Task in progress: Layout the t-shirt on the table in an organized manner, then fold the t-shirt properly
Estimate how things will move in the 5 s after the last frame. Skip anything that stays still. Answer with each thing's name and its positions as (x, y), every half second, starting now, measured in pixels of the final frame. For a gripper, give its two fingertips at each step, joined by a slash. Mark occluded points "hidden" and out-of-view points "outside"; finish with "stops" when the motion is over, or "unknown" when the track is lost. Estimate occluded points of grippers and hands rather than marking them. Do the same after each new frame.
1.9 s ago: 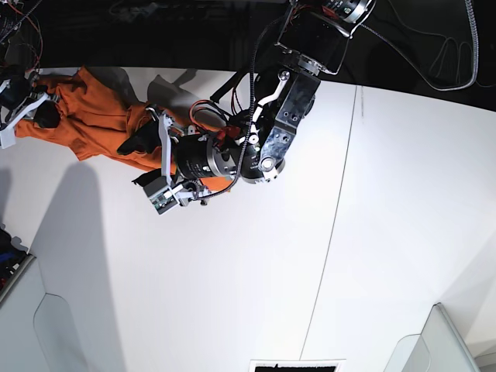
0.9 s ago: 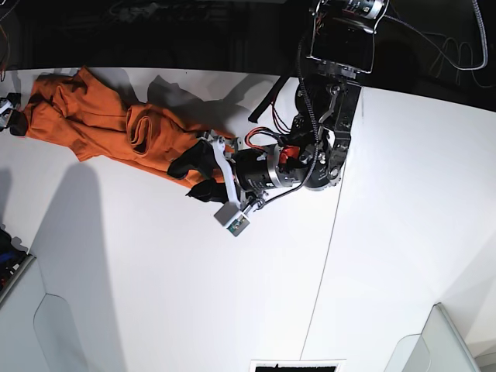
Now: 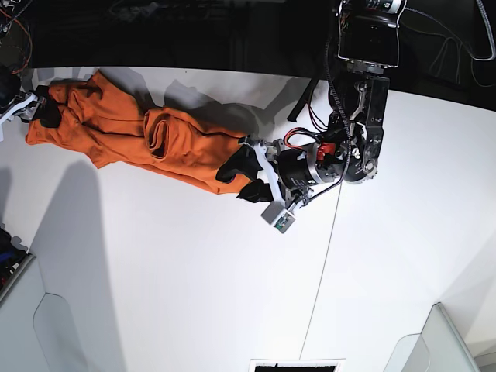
orange t-shirt: (139, 136) (140, 136) (141, 135) (129, 133) (130, 141) (152, 152) (174, 164) (185, 165) (187, 164) (190, 164) (195, 164)
robot's left gripper: (235, 199)/(212, 179) (240, 190)/(216, 169) (283, 221)/(258, 206) (291, 177)/(268, 165) (237, 156)/(216, 135) (229, 147)/(209, 129) (229, 148)/(209, 129) (229, 147)/(209, 129) (229, 146)/(209, 128) (229, 148)/(209, 130) (264, 161)/(242, 146)
robot's right gripper: (57, 127)/(39, 121) (59, 124)/(56, 123) (45, 125)/(44, 124) (36, 130)/(34, 130) (42, 160)/(40, 160) (108, 201)/(106, 201) (215, 172)/(192, 183) (191, 218)/(167, 227) (101, 214)/(101, 214) (181, 164)/(181, 164) (171, 200)/(171, 200)

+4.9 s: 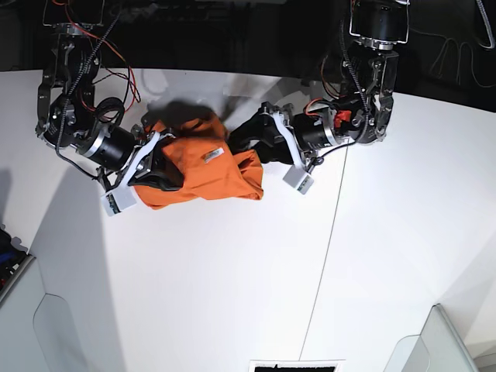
robot's left gripper: (251, 155)/(230, 139) (309, 191)/(286, 174) (231, 187)/(210, 164) (209, 159)/(188, 138) (214, 168)/(193, 147) (228, 208)/(206, 186) (248, 181)/(230, 154) (245, 142)/(226, 116) (230, 193)/(209, 175) (252, 204)/(233, 185) (301, 66)/(290, 49)
robot's right gripper: (176, 193)/(176, 193) (149, 216)/(149, 216) (153, 194)/(153, 194) (154, 194)/(153, 194) (155, 188)/(155, 188) (160, 153)/(160, 153) (153, 192)/(153, 192) (153, 185)/(153, 185) (165, 164)/(165, 164) (148, 165)/(148, 165) (124, 97)/(124, 97)

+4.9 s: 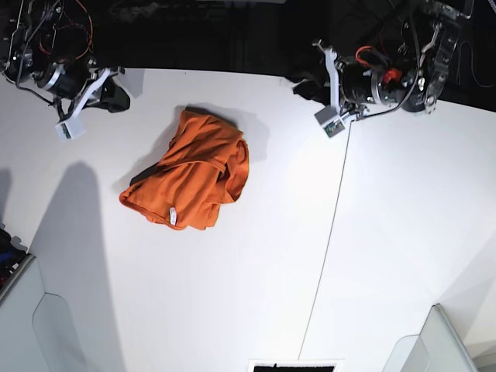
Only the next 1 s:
robot's left gripper: (293, 92)/(282, 75) (325, 18)/(318, 10) outside
robot's right gripper: (124, 116)/(124, 116) (140, 29)/(140, 29) outside

